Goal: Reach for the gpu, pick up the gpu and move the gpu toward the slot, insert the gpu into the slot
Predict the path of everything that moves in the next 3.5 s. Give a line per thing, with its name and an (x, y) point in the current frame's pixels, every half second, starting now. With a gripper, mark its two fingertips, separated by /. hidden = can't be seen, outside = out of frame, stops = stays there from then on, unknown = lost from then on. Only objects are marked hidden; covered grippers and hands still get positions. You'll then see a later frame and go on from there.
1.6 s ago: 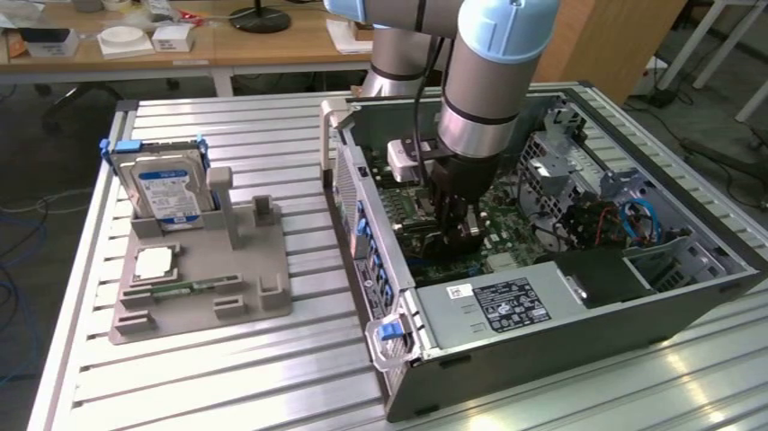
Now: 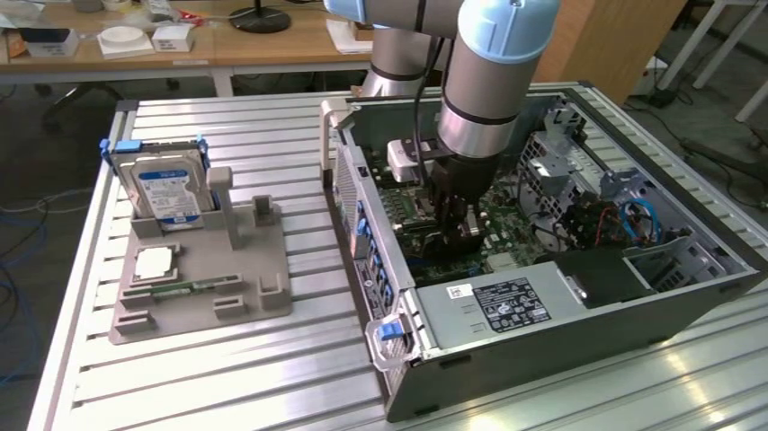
gripper: (439, 241)/(443, 250) (439, 241)/(443, 250) (439, 241)/(442, 250) (438, 239)/(444, 251) (440, 234)/(445, 247) (441, 231)/(446, 244) (442, 227)/(447, 239) (442, 225)/(448, 238)

